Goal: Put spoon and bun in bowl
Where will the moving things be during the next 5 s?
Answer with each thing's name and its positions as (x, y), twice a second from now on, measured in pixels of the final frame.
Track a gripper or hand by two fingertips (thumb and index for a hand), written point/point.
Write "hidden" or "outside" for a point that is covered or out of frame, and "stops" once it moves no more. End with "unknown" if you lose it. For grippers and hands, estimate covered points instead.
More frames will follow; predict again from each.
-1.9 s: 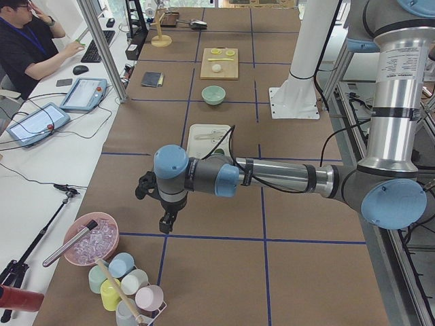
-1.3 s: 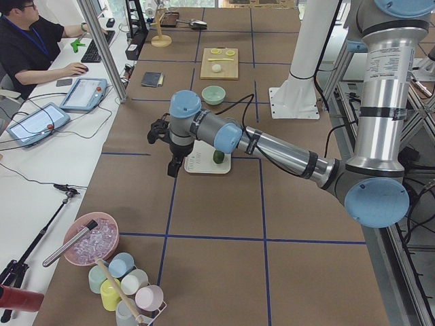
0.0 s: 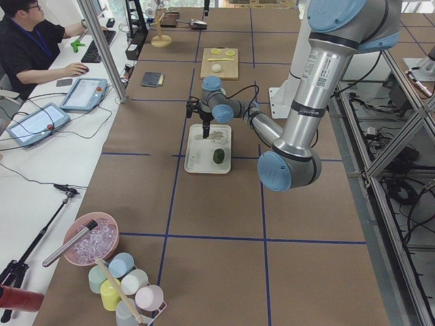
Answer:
white spoon: (210, 136) (210, 136) (210, 136) (210, 136) (209, 133) (202, 120) (201, 115) (201, 110) (202, 106) (204, 98) (207, 90)
robot's left gripper: (205, 138)/(205, 125) (208, 141)/(208, 130) (207, 142)/(208, 132) (207, 140)/(207, 134) (205, 137)/(205, 135) (199, 125)/(199, 123) (197, 115)/(197, 112) (197, 114)/(197, 111) (199, 111)/(198, 109) (202, 98)/(202, 96) (206, 94)/(205, 91)
robot's right gripper: (208, 15)/(209, 11) (208, 28)/(210, 23) (209, 32)/(210, 27) (209, 33)/(211, 28) (210, 38)/(212, 33) (213, 56)/(215, 50) (218, 70)/(219, 62) (218, 71)/(219, 64) (217, 67)/(218, 66) (214, 56)/(214, 55) (210, 48)/(211, 47)

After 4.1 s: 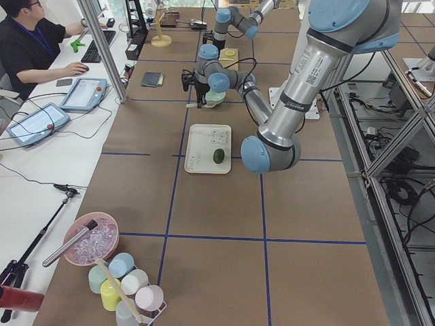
white spoon: (203, 105) (205, 96) (207, 91) (208, 94) stops
hand on the right: (88, 26)/(92, 24) (87, 24)/(92, 23) (87, 24)/(92, 23) (86, 27)/(91, 28) (86, 30)/(90, 33) stops
robot's left gripper: (199, 109)/(199, 106) (203, 96)/(203, 94) (207, 94)/(206, 92) (210, 93)/(209, 90) (209, 96)/(205, 84) (202, 98)/(200, 85) (195, 103)/(195, 90) (186, 109)/(188, 96) (182, 114)/(185, 101) stops
robot's right gripper: (217, 66)/(217, 65) (213, 53)/(213, 52) (210, 47)/(211, 47) (210, 47)/(210, 46) (210, 47)/(210, 47) (211, 54)/(212, 53) (214, 71)/(215, 71) (215, 84)/(215, 84) (215, 87)/(216, 82) stops

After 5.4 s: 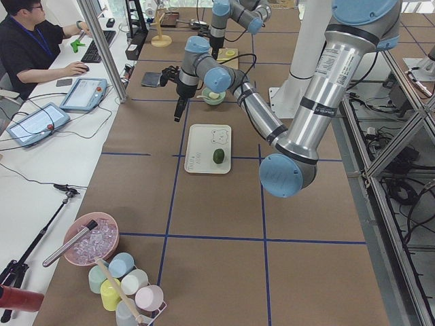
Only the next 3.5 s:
hand on the right: (86, 31)/(91, 35) (86, 32)/(91, 35) (86, 32)/(91, 35) (86, 32)/(90, 35) (84, 31)/(89, 31) (83, 29)/(87, 27) (82, 26)/(86, 24) (83, 26)/(87, 23)
robot's left gripper: (175, 123)/(181, 110) (164, 151)/(175, 136) (156, 199)/(171, 180) (172, 228)/(184, 205) (184, 242)/(193, 218) (186, 244)/(194, 219) stops
robot's right gripper: (214, 65)/(215, 56) (209, 35)/(209, 27) (210, 13)/(209, 7) (213, 6)/outside stops

